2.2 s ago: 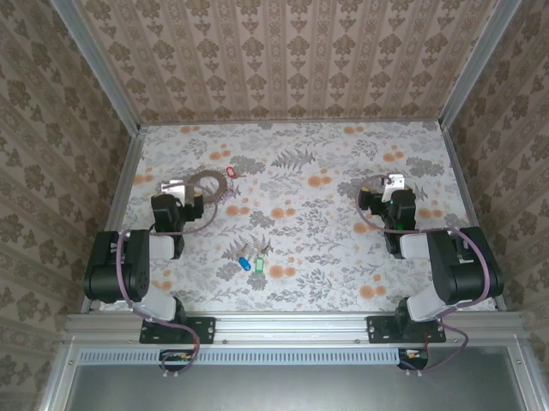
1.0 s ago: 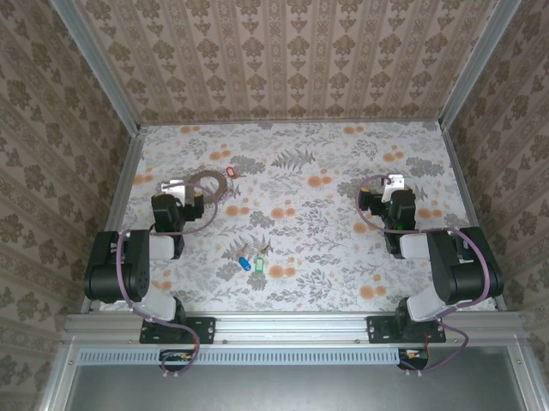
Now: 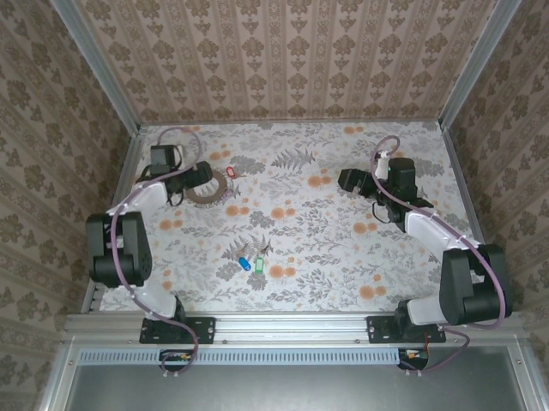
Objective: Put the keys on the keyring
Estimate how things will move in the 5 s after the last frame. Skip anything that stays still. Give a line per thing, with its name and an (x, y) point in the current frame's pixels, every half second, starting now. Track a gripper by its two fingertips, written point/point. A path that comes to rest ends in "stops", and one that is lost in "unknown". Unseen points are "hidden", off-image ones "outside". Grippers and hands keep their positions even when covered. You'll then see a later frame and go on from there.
metal keyring disc: (208, 187) (207, 186) (206, 187) (211, 187) (234, 195) (241, 197) (249, 199) (258, 202) (288, 215) (293, 218) (293, 217)
key with red tag: (233, 174) (233, 174) hidden hidden hidden hidden hidden hidden (313, 201) (322, 209) (322, 209)
key with lilac tag: (230, 193) (230, 193) (230, 193) (232, 193) hidden (247, 200) (254, 204) (262, 208) (293, 221) (298, 223) (298, 223)
robot's left gripper: (183, 180)/(207, 172) (208, 181)/(230, 175) (216, 184)/(235, 179) (225, 186)/(243, 183) (267, 196)/(285, 195) (277, 195)/(296, 195) (251, 194)/(269, 191) (274, 205)/(291, 204) (305, 221)/(321, 224) (263, 212)/(280, 208) (268, 221)/(285, 217)
robot's right gripper: (341, 174)/(364, 180) (333, 182)/(354, 187) (327, 187)/(348, 194) (327, 190)/(348, 197) (328, 192)/(349, 199) (330, 194)/(350, 201) (326, 196)/(346, 202) (324, 197)/(344, 203) (325, 200)/(343, 205) (314, 202)/(327, 205) (300, 201)/(312, 202)

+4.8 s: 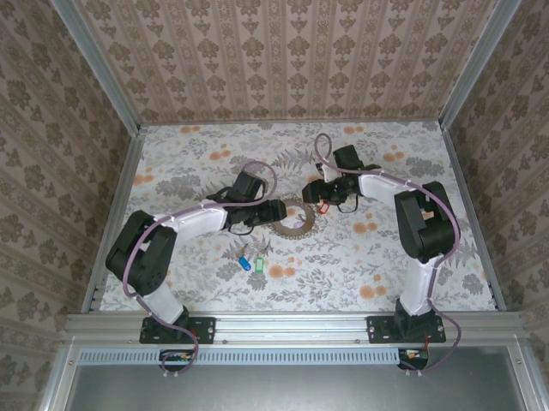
metal keyring disc: (293, 218) (292, 217) (292, 217) (293, 218) (293, 218) (293, 218) (294, 218) (296, 212) (298, 201) (298, 198) (301, 179)
key with lilac tag: (298, 223) (298, 223) (298, 223) (298, 223) (298, 223) (298, 223) (298, 223) (297, 218) (302, 211) (303, 207) (305, 198)
robot's left gripper: (266, 218)/(283, 214) (268, 226)/(285, 222) (271, 225)/(287, 221) (272, 224)/(287, 220) (272, 224)/(287, 220) (272, 224)/(286, 220) (272, 224)/(287, 219) (272, 223)/(289, 215) (281, 214)/(293, 205) (286, 205)/(290, 200) (288, 190)/(289, 189)
robot's right gripper: (303, 199)/(315, 201) (300, 204)/(312, 204) (304, 210)/(314, 210) (304, 199)/(314, 199) (302, 206)/(311, 206) (306, 206)/(310, 207) (312, 206)/(312, 206) (314, 198)/(314, 198) (318, 192)/(318, 192) (317, 190)/(318, 191) (319, 182)/(322, 184)

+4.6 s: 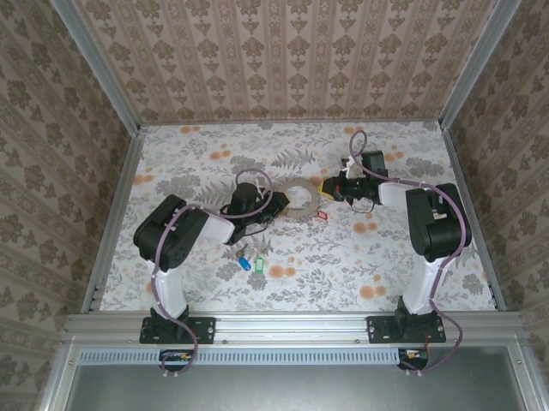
metal keyring disc: (298, 198) (302, 175) (306, 151) (307, 146) (307, 152) stops
key with red tag: (321, 215) (323, 198) (325, 181) (325, 179) (324, 187) (325, 190) (324, 187) stops
key with lilac tag: (303, 206) (306, 195) (309, 184) (311, 183) (312, 189) stops
robot's left gripper: (287, 202)/(289, 200) (288, 188)/(289, 186) (294, 152)/(295, 151) stops
robot's right gripper: (317, 190)/(318, 190) (321, 176)/(325, 180) (360, 147)/(370, 149) (349, 190)/(357, 184) (327, 201)/(331, 196) (317, 194)/(321, 189) (315, 188)/(320, 182) (318, 182)/(322, 178) (315, 185)/(321, 178) stops

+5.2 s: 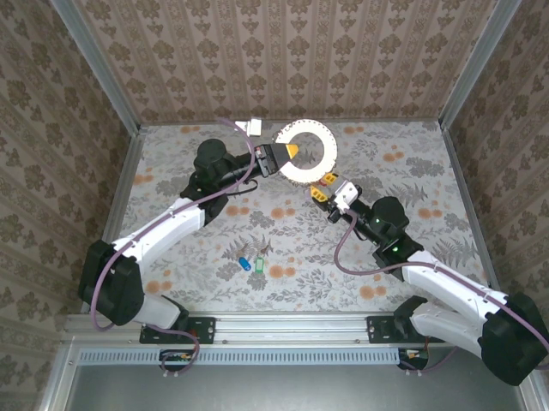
metal keyring disc: (306, 152) (306, 152) (305, 151) (300, 157) (301, 167) (304, 177) (311, 188) (316, 203) (310, 215) (304, 221) (303, 224)
robot's left gripper: (296, 148)/(296, 149) (296, 148)/(296, 148) (295, 148)/(296, 148) (288, 155)/(289, 154) (291, 170)/(292, 167) (290, 187)/(293, 176) (287, 204)/(295, 189) (276, 184)/(290, 183) (267, 189)/(277, 203) (291, 196)/(294, 210) (297, 201)/(299, 212)
robot's right gripper: (311, 186)/(319, 177) (315, 180)/(319, 176) (316, 178)/(317, 178) (316, 181)/(317, 181) (317, 181)/(318, 181) (319, 174)/(320, 174) (326, 179)/(327, 179) (319, 198)/(319, 197) (311, 206)/(311, 205) (306, 211)/(306, 211) (303, 214)/(303, 213)

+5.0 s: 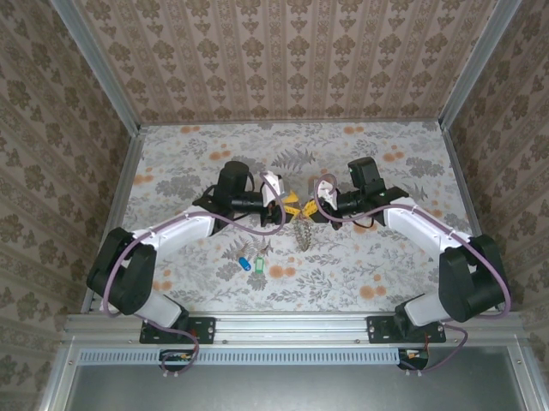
robot's left gripper: (297, 201)/(299, 212) (300, 208)/(300, 214) (300, 211)/(300, 211) (300, 210)/(300, 210) (300, 208)/(300, 213) (300, 209)/(301, 216) (300, 212)/(301, 215) stops

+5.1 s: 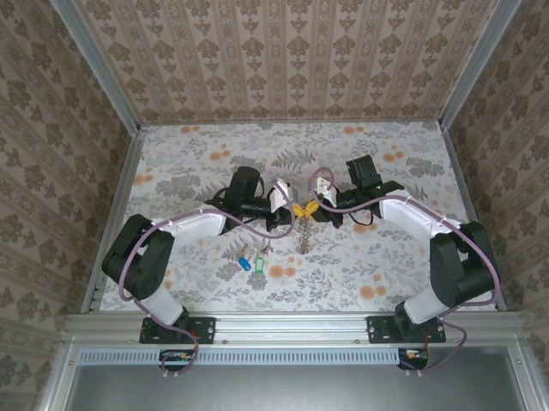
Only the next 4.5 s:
metal keyring disc: (305, 229) (305, 229) (287, 207) (268, 187) (261, 184) (255, 181) (264, 188) (279, 208) (280, 214) (276, 213)
key with red tag: hidden (306, 212) (283, 191) (262, 173) (255, 170) (249, 167) (259, 174) (272, 192) (274, 199) (271, 199)
key with green tag: (261, 260) (261, 260) (261, 260) (261, 260) (260, 261) (260, 261) (299, 248) (313, 241) stops
robot's left gripper: (302, 214)/(302, 215) (300, 213)/(300, 213) (280, 191)/(280, 191) (261, 173)/(261, 173) (250, 166)/(250, 166) (247, 165)/(247, 165) (257, 173)/(257, 173) (277, 192)/(277, 192) (269, 198)/(269, 198) (268, 198)/(268, 198)
robot's right gripper: (305, 214)/(305, 213) (307, 214)/(307, 209) (309, 214)/(312, 206) (277, 267)/(278, 258) (257, 259)/(261, 250) (262, 259)/(264, 253) (299, 246)/(303, 242) (338, 230)/(345, 230) (315, 232)/(323, 230) (316, 236)/(327, 233)

